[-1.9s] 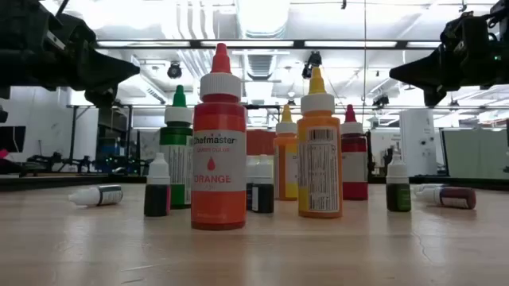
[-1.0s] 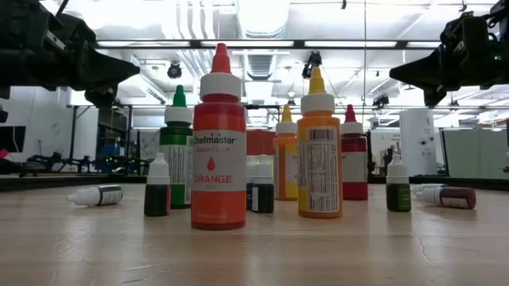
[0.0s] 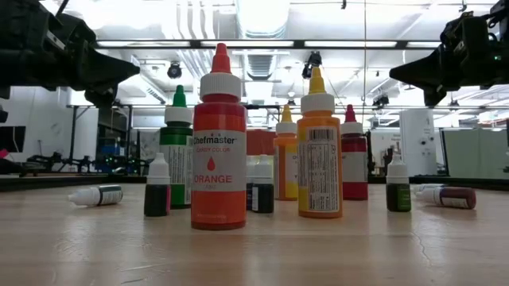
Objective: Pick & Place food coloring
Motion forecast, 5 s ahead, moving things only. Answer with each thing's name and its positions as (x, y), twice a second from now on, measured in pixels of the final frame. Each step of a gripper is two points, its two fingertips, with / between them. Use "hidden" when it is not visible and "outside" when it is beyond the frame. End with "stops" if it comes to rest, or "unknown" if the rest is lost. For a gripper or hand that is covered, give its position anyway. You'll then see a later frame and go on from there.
robot's left gripper: (142, 81)/(142, 81) (142, 81)/(142, 81) (142, 81)/(142, 81) (142, 81)/(142, 81) (142, 81)/(142, 81) (143, 82)/(143, 82) (144, 76)/(144, 76) (142, 16)/(142, 16) outside outside outside
robot's right gripper: (389, 74)/(389, 74) (389, 74)/(389, 74) (389, 74)/(389, 74) (389, 74)/(389, 74) (389, 74)/(389, 74) (388, 74)/(388, 74) (388, 74)/(388, 74) (394, 35)/(394, 35) outside outside outside

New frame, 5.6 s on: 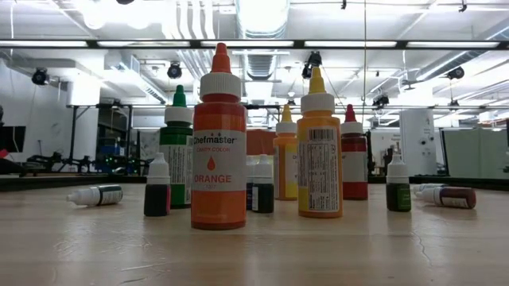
robot's right gripper: outside outside outside outside outside (348, 8)/(332, 22) (356, 48)/(336, 60) (361, 75)/(337, 87) (364, 92)/(338, 102) (363, 103)/(337, 111) (370, 126)/(344, 133)

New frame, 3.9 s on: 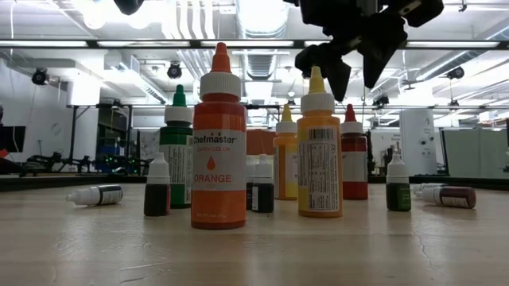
red food coloring bottle: (353, 157) (353, 157) (353, 157) (353, 157) (354, 157) (355, 157) (341, 138) (309, 90) (290, 62) (291, 62) (297, 69)
robot's right gripper: (368, 88)/(341, 100) (364, 98)/(338, 107) (369, 124)/(344, 131) (363, 126)/(338, 132) (359, 128)/(342, 132) (357, 133)/(344, 136) (342, 112)/(331, 117) (308, 63)/(305, 71) (289, 37)/(289, 43) (294, 48)/(296, 52) (298, 56)/(301, 59)

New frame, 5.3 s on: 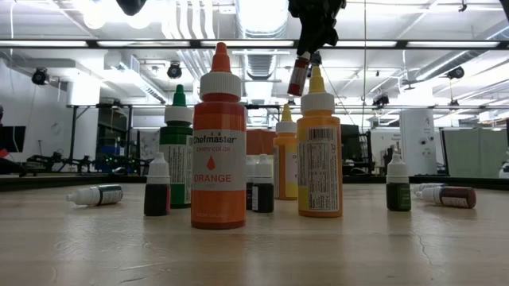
red food coloring bottle: (300, 73) (300, 73) (301, 73) (301, 73) (302, 74) (302, 74) (302, 74) (302, 78) (300, 89) (298, 100) (300, 110)
robot's left gripper: outside (189, 3)/(189, 3) outside outside outside stops
robot's right gripper: (299, 56)/(301, 59) (299, 56)/(302, 60) (300, 56)/(302, 60) (301, 57)/(303, 60) (301, 57)/(303, 60) (301, 57)/(304, 60) (302, 57)/(304, 60) (303, 61)/(305, 64) (297, 73)/(300, 76) (293, 83)/(296, 86) (301, 98)/(305, 100)

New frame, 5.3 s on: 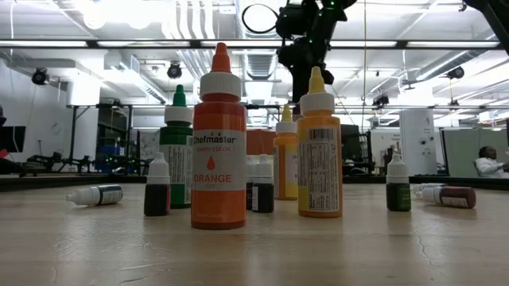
red food coloring bottle: (299, 118) (301, 122) (305, 132) hidden hidden hidden hidden hidden hidden hidden hidden
robot's right gripper: (296, 103)/(299, 105) (296, 105)/(301, 107) (297, 116)/(303, 117) (298, 129)/(304, 130) (302, 132)/(309, 132) (304, 133)/(310, 134) (307, 144)/(313, 145) (304, 145)/(310, 146) (305, 145)/(312, 146) (309, 147)/(316, 148) (309, 147)/(317, 148)

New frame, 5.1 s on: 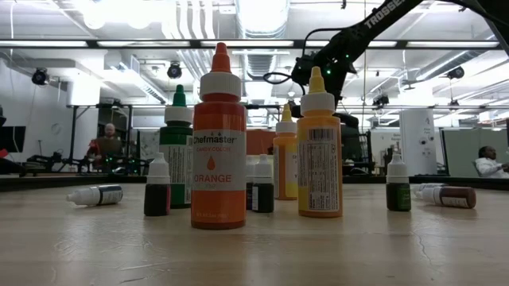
robot's right gripper: (308, 147)/(316, 148) (306, 146)/(316, 147) (305, 146)/(314, 147) (304, 142)/(313, 143) (306, 134)/(312, 134) (305, 146)/(305, 146) (305, 157)/(305, 157) (310, 159)/(310, 159) stops

